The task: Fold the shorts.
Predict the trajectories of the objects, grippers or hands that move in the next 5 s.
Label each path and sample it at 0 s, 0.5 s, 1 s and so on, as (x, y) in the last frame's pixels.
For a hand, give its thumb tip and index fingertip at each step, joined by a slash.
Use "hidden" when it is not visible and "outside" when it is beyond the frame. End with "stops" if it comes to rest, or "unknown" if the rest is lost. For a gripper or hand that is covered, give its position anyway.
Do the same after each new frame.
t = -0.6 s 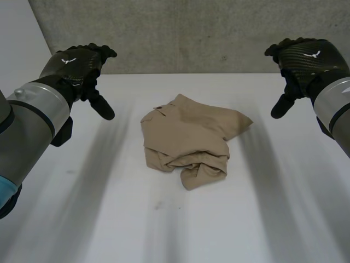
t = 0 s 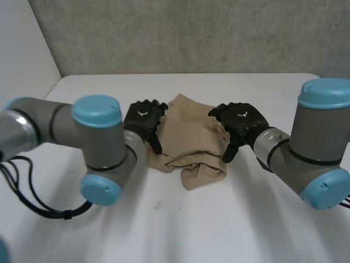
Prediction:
khaki shorts: (190, 139) (181, 155) (173, 171) (170, 178) (170, 178) (169, 178) (179, 123) (192, 84) (208, 159) (213, 172) (214, 172)
left robot hand: (159, 152)/(166, 107) (179, 148)/(193, 105) (199, 145)/(220, 104) (168, 149)/(187, 108) (104, 159)/(115, 116) (109, 163)/(122, 126) (136, 152)/(144, 133) outside (142, 167)/(154, 130) (126, 179)/(138, 134) (130, 198)/(138, 165)
right robot hand: (226, 161)/(209, 114) (243, 147)/(228, 99) (260, 134)/(246, 84) (234, 152)/(217, 102) (181, 191)/(156, 141) (187, 162)/(173, 134) (231, 155)/(216, 129) outside (262, 171)/(242, 139) (266, 167)/(239, 121) (258, 167)/(235, 137)

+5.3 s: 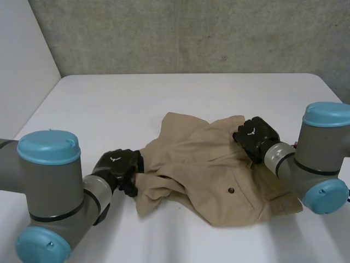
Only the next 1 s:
khaki shorts: (214, 172) (218, 166) (219, 158)
left robot hand: (135, 193)/(142, 171) (127, 157)/(132, 143) (118, 127)/(123, 117)
right robot hand: (254, 161)/(236, 139) (267, 131)/(258, 118) (286, 115)/(280, 105)

